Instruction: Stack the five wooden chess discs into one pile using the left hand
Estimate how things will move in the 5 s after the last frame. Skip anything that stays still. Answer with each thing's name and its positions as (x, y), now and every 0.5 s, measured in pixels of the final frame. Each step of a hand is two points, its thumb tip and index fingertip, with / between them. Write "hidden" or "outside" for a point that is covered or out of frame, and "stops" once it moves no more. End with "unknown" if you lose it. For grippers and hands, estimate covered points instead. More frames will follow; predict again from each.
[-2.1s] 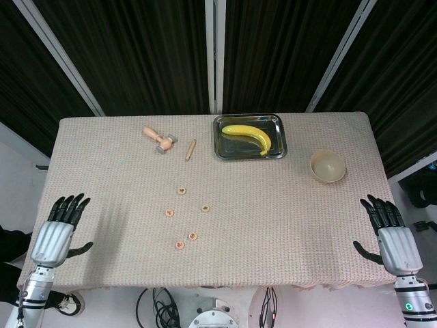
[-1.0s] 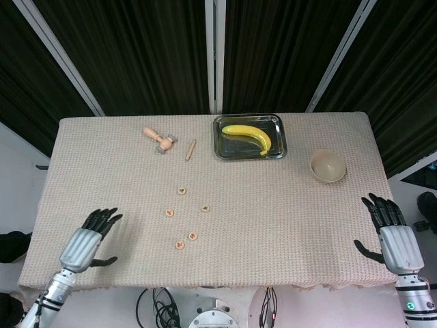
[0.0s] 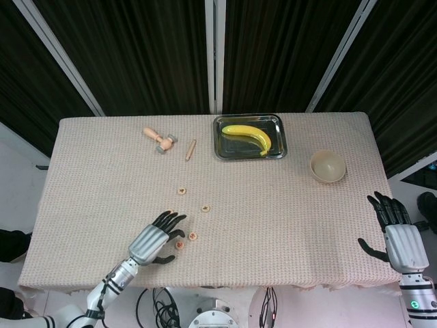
wooden chess disc with red character: (180, 245) (180, 245) (180, 244) (179, 243) (173, 231) (168, 215) stops
left robot hand: (174, 257)/(184, 236) (177, 251)/(184, 237) (179, 251)/(184, 239) (178, 249)/(182, 238) (172, 237)/(176, 226) (167, 221)/(170, 210) (168, 219)/(171, 208) (168, 218)/(172, 207) stops

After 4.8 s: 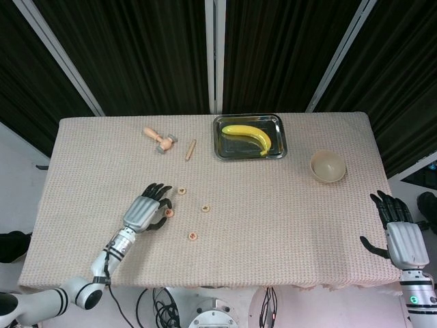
wooden chess disc with red character: (193, 236) (193, 236) (193, 236) (193, 236) (192, 237) (192, 238) (193, 238) (191, 236) (188, 230) (169, 210) (169, 212)
left robot hand: (165, 218)/(170, 208) (168, 217)/(175, 200) (169, 219)/(178, 202) (189, 246)/(202, 229) (190, 244)/(200, 231) (188, 242)/(195, 234) (190, 243)/(197, 234) (189, 241)/(195, 232) (186, 234)/(191, 225) (168, 215)/(173, 206) (168, 217)/(173, 208)

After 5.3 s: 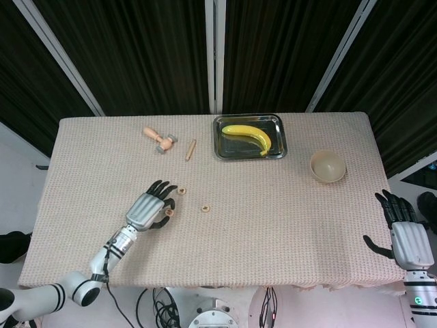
wooden chess disc with dark character: (206, 208) (206, 208) (206, 208) (206, 208) (206, 208) (206, 208) (206, 208) (206, 208) (205, 210) (205, 210) (190, 210)
left robot hand: (168, 217)/(173, 208) (168, 217)/(173, 208) (167, 217)/(175, 204) (168, 218)/(177, 203) (178, 220)/(187, 205) (197, 222)/(206, 207) (203, 217)/(212, 202) (203, 215)/(210, 203) (203, 215)/(208, 206) (204, 215)/(210, 206) (189, 214)/(194, 205)

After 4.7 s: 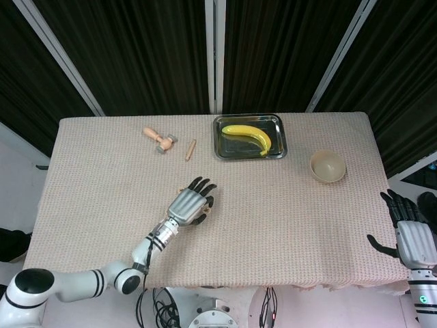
wooden chess disc with dark character: (206, 210) (179, 209) (170, 210) (169, 211) (169, 211) (169, 212) hidden hidden (169, 212) stops
left robot hand: (206, 215)/(210, 206) (178, 214)/(183, 204) (169, 216)/(174, 206) (168, 216)/(173, 207) (168, 216)/(172, 206) (168, 216)/(175, 204) (180, 216)/(188, 202) (189, 206)/(195, 190) (183, 200)/(187, 184) (181, 198)/(183, 183) (181, 197)/(183, 186)

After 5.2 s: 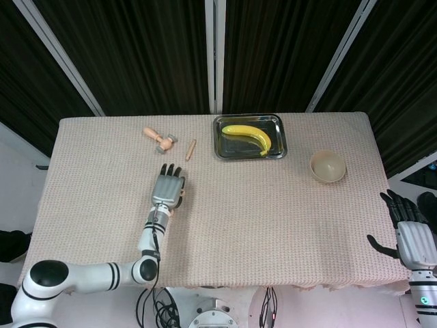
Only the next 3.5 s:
wooden chess disc with dark character: (181, 193) (184, 192) (173, 200) (165, 210) (167, 210) stops
left robot hand: (181, 197)/(183, 187) (184, 197)/(186, 187) (173, 206)/(175, 195) (165, 215)/(167, 205) (167, 216)/(169, 206) (168, 216)/(170, 206) (168, 215)/(172, 199) (168, 214)/(173, 197)

